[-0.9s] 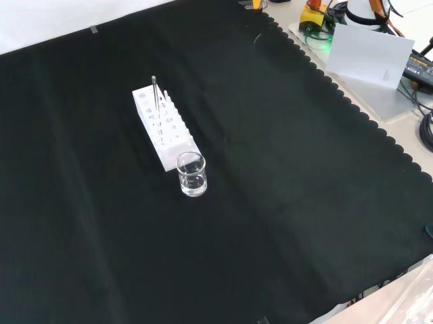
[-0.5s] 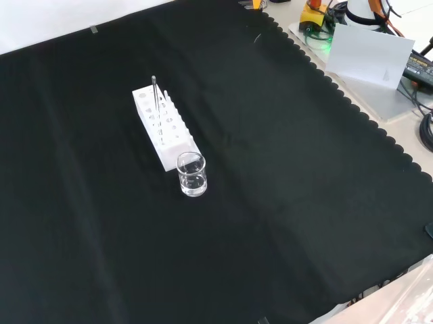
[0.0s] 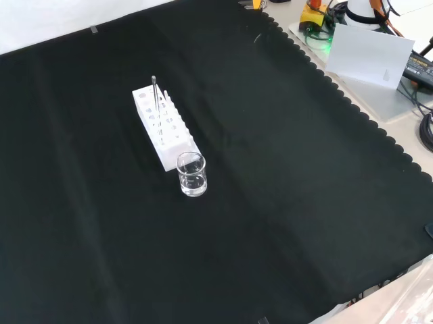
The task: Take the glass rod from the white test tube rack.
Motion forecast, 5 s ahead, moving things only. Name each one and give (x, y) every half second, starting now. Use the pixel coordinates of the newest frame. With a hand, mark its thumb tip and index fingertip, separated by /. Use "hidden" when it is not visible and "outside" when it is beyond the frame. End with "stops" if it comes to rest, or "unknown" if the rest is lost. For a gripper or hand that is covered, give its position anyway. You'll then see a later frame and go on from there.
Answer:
white robot hand: outside outside outside outside outside outside outside (185, 39)/(138, 30) (184, 53)/(138, 45) (183, 58)/(138, 51) (175, 65)/(132, 59)

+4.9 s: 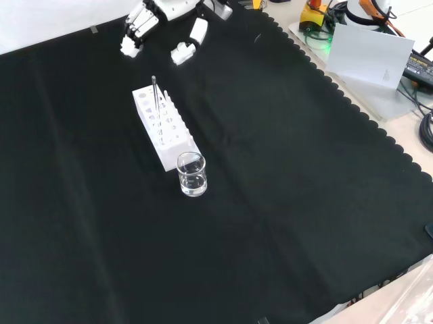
glass rod: (158, 113) (158, 113) (158, 113) (158, 113) (158, 113) (157, 113) (152, 108) (148, 94) (152, 79) (162, 61) (173, 48)
white test tube rack: (166, 128) (166, 128) (166, 128) (166, 128) (166, 128) (166, 128) (166, 128) (160, 131) stops
white robot hand: (175, 61)/(131, 54) (175, 82)/(134, 80) (172, 87)/(135, 86) (168, 91)/(137, 92) (159, 90)/(143, 92) (158, 90)/(148, 90) (152, 87)/(143, 88) (153, 72)/(142, 71) (160, 54)/(148, 52) (171, 34)/(158, 32) (183, 17)/(170, 15)

